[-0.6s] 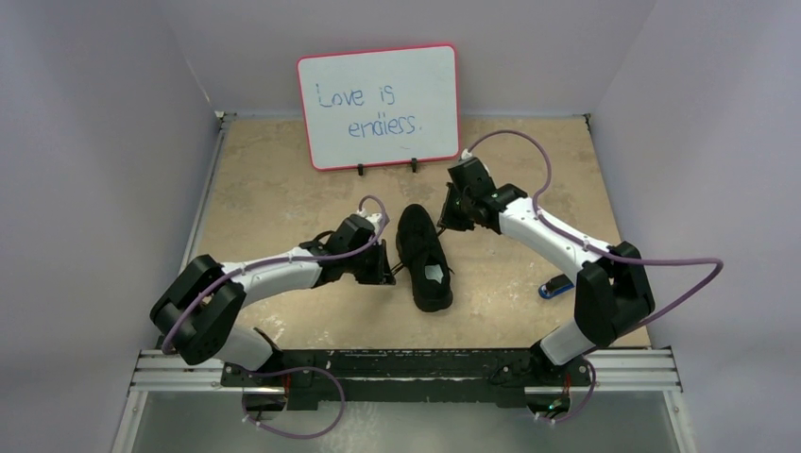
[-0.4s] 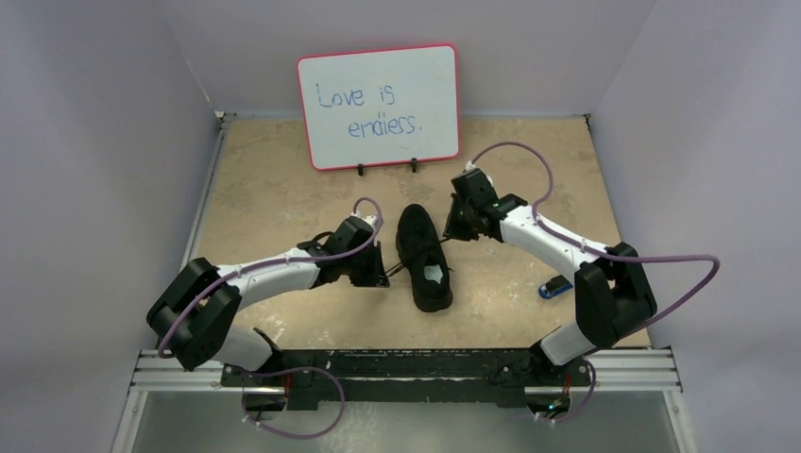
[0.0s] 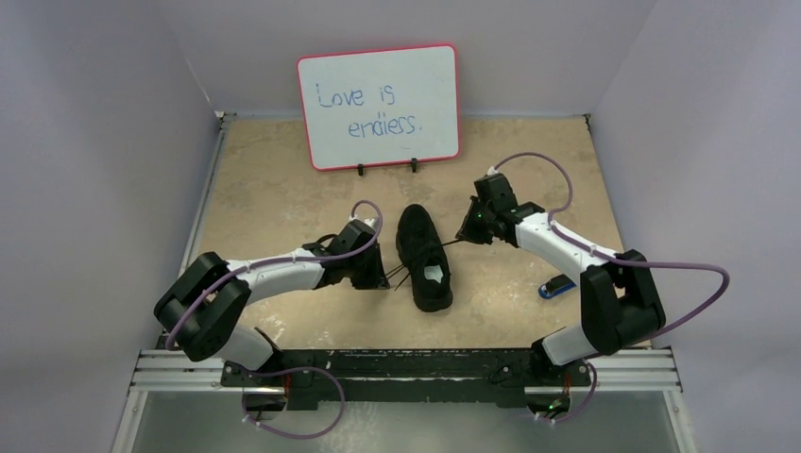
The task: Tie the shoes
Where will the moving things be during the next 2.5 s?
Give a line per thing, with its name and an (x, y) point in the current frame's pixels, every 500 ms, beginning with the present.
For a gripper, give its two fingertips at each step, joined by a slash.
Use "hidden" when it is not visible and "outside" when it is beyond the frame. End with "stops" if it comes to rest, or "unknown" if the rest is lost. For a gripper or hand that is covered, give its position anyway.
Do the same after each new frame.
robot's left gripper: (385, 286)/(387, 286) (381, 285)/(383, 285) (379, 286)/(381, 286) (351, 274)/(375, 272) (413, 247)/(430, 249) (356, 141)/(392, 141)
robot's right gripper: (461, 235)/(461, 235) (464, 238)/(464, 238) (467, 238)/(467, 238) (462, 218)/(481, 223) (463, 228)/(486, 231) (507, 151)/(548, 154)

